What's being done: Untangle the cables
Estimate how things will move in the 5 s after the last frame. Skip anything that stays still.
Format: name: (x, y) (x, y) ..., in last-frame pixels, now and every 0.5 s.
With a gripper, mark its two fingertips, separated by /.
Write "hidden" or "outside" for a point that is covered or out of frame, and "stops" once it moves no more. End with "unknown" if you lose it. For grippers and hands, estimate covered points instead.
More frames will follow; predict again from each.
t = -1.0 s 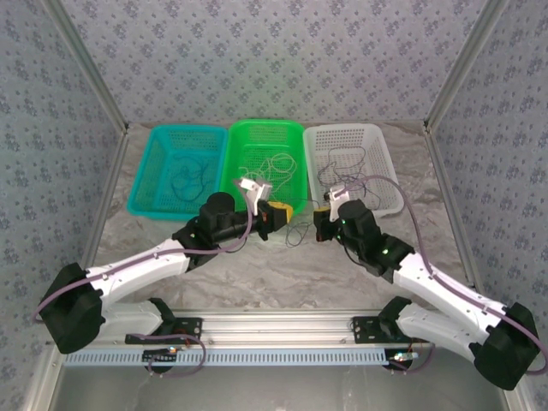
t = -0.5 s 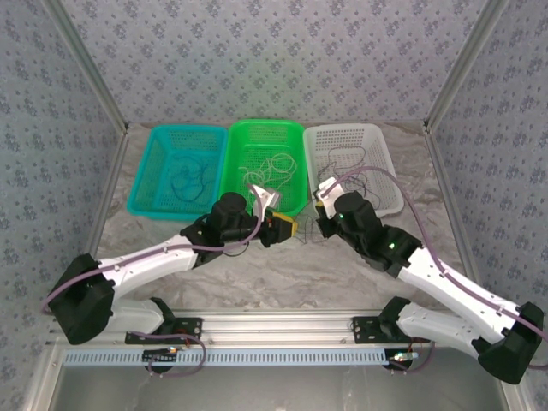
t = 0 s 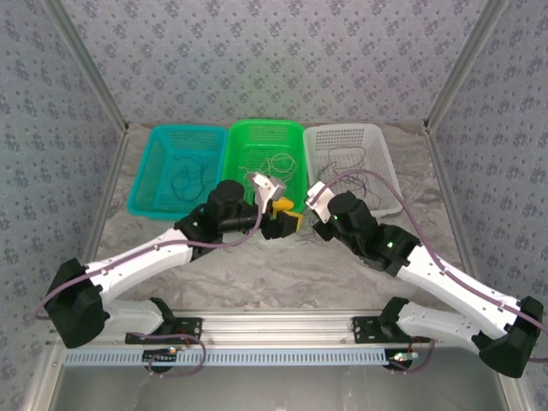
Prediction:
thin black cable: (308, 230) (307, 231) (310, 231) (308, 222) (309, 209) (316, 204) (324, 198) (328, 193) (327, 185) (326, 170) (325, 161)
robot's left gripper: (293, 206)/(303, 218) (308, 218)/(309, 220) (311, 212)/(311, 212) (310, 203)/(310, 203) (307, 185)/(307, 185) (316, 185)/(316, 185) (324, 184)/(324, 184) (326, 181)/(326, 181) (315, 146)/(315, 146) (303, 104)/(303, 104) (284, 88)/(284, 88)
robot's right gripper: (317, 205)/(318, 204) (314, 211)/(314, 210) (321, 219)/(346, 208) (322, 224)/(346, 218) (321, 231)/(343, 232) (316, 221)/(335, 227) (313, 218)/(329, 225) (317, 216)/(321, 218) (329, 233)/(329, 234) (347, 243)/(348, 244) (358, 249)/(359, 249)

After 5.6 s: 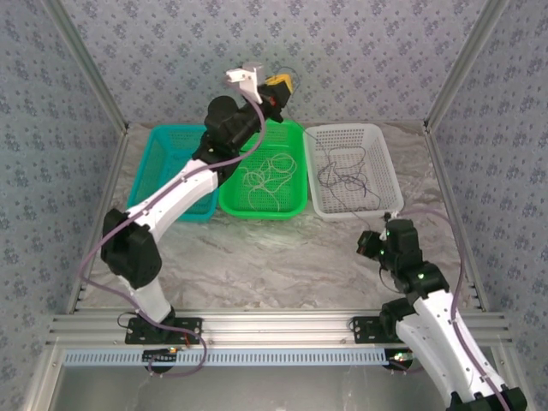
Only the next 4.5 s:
thin black cable: (324, 151) (346, 150) (349, 164) (348, 168) (346, 171) stops
robot's left gripper: (287, 77)/(287, 77) (321, 91)/(321, 91) (337, 127)/(338, 127) (315, 141)/(339, 144) (330, 124)/(358, 135) (215, 151)/(246, 155) (164, 181)/(194, 180) (162, 186)/(191, 186) stops
robot's right gripper: (362, 237)/(362, 237) (369, 197)/(369, 197) (368, 194)/(370, 195) (363, 188)/(382, 195) (360, 186)/(391, 190) (364, 184)/(395, 186) (359, 182)/(388, 182) (361, 188)/(389, 186) (364, 182)/(394, 181) (366, 182)/(396, 182)

